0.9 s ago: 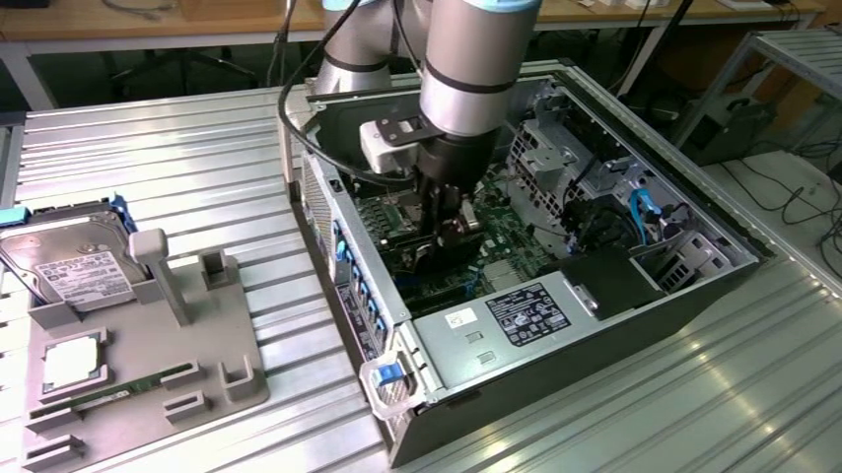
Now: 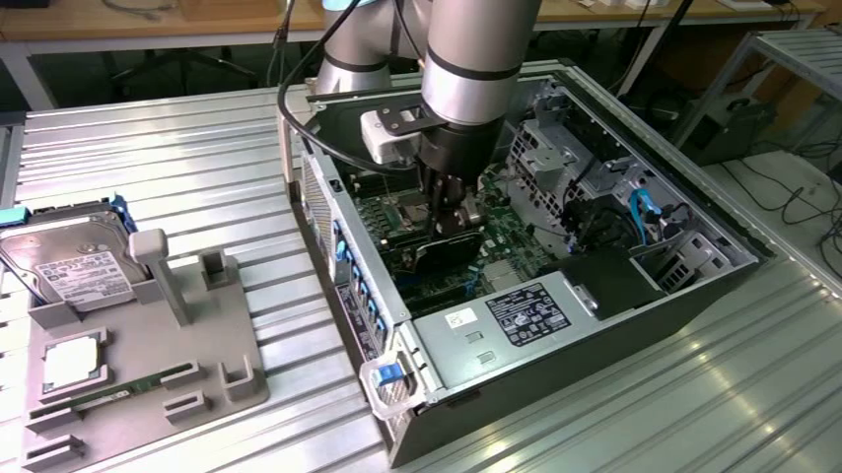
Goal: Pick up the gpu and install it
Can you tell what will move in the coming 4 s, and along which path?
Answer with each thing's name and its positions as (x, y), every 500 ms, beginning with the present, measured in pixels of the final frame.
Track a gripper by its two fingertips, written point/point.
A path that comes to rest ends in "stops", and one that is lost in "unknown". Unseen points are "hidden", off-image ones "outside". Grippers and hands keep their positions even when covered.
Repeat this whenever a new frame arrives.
gripper: (434, 230)/(438, 238) (436, 234)/(437, 234) (436, 234)/(437, 234) (426, 237)/(427, 237) (422, 238)/(422, 238) (420, 239)/(421, 239) (419, 244)/(419, 244) (418, 249)/(418, 249) (419, 242)/(419, 242)

